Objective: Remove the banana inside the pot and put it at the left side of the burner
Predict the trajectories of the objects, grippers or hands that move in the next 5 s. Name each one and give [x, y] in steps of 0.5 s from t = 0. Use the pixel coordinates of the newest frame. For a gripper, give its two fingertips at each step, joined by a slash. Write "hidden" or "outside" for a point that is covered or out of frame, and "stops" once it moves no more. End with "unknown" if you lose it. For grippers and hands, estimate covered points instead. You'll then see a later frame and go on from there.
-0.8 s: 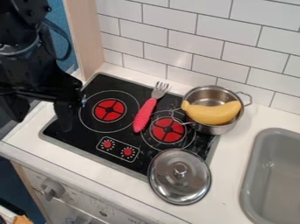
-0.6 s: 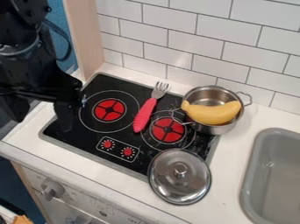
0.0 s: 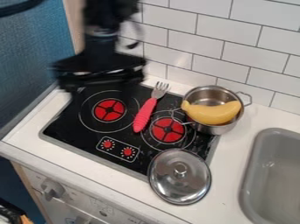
yellow toy banana: [211, 113] [211, 113] [211, 113] [211, 113] [211, 113] [211, 112] [211, 111] [211, 110] [210, 90] [194, 71] [124, 71]
black robot gripper: [78, 107]/[128, 101] [150, 106]/[184, 89] [199, 96]/[218, 79] [206, 105]/[223, 88] [214, 115]/[227, 97] [212, 117]/[223, 101] [211, 120]/[220, 104] [209, 123]/[217, 108] [204, 104]/[213, 90] [187, 85]/[198, 72] [115, 87]/[135, 75]

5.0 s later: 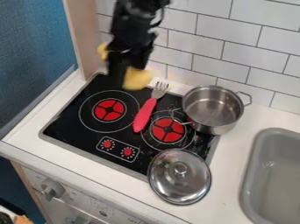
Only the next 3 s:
yellow toy banana: [124, 71] [83, 88] [71, 107] [58, 126] [45, 145] stops
black robot gripper: [115, 87]/[135, 75] [71, 99]/[97, 89] [60, 119]/[87, 106] [49, 138]/[77, 124] [37, 158]/[67, 141] [45, 130]/[77, 114] [50, 114]/[82, 98]

